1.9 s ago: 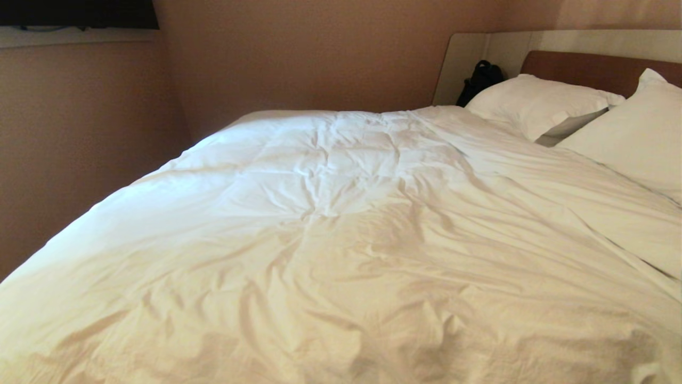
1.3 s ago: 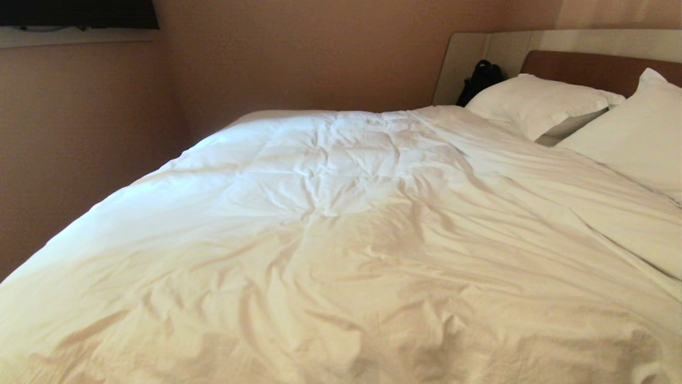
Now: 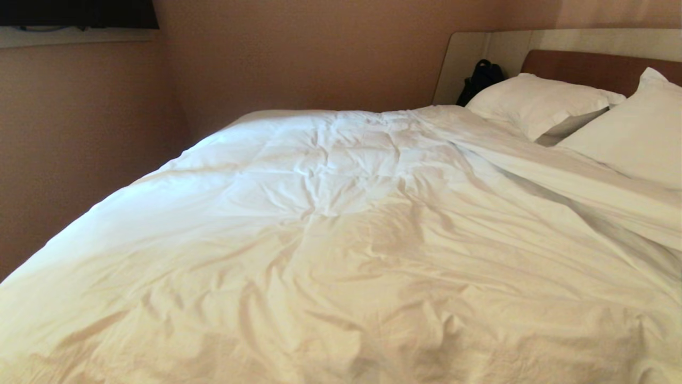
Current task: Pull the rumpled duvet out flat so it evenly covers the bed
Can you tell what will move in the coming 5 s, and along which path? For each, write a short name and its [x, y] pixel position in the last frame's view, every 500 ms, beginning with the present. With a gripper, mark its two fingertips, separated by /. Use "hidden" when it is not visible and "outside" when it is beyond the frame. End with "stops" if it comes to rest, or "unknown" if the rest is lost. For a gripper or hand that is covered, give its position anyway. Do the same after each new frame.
robot's right gripper: outside outside outside outside outside [672, 329]/outside [662, 279]/outside [651, 292]/[651, 292] [633, 335]/[633, 335] [629, 325]/[629, 325] [636, 282]/[636, 282]

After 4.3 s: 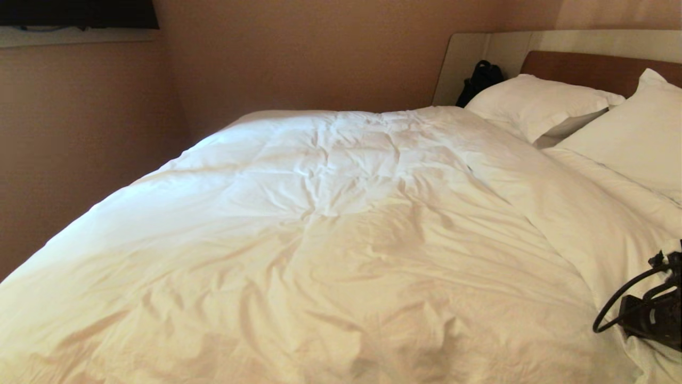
robot's right gripper: [627, 332]/[627, 332] [635, 305]/[635, 305] [620, 256]/[620, 256] outside outside outside outside outside outside outside outside

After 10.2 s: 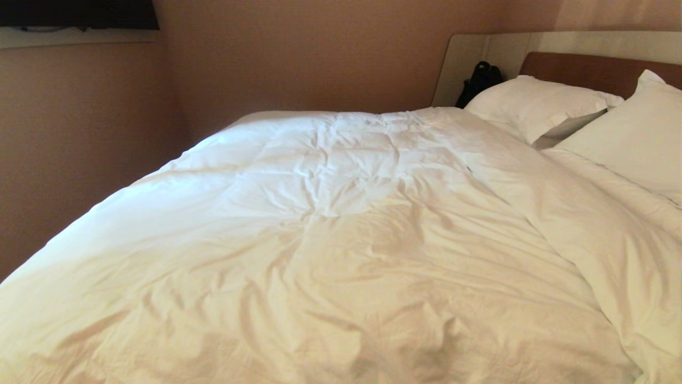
white duvet: [354, 254] [353, 254] [364, 254] [388, 254] [413, 254] [438, 254] [458, 254] [462, 254] [462, 254] [465, 254] [481, 254]

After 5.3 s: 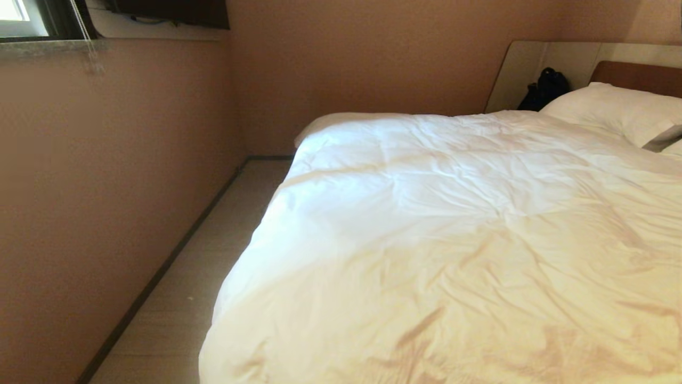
white duvet: [494, 254] [510, 252] [526, 251] [541, 249] [540, 244] [538, 239] [536, 233] [530, 225] stops

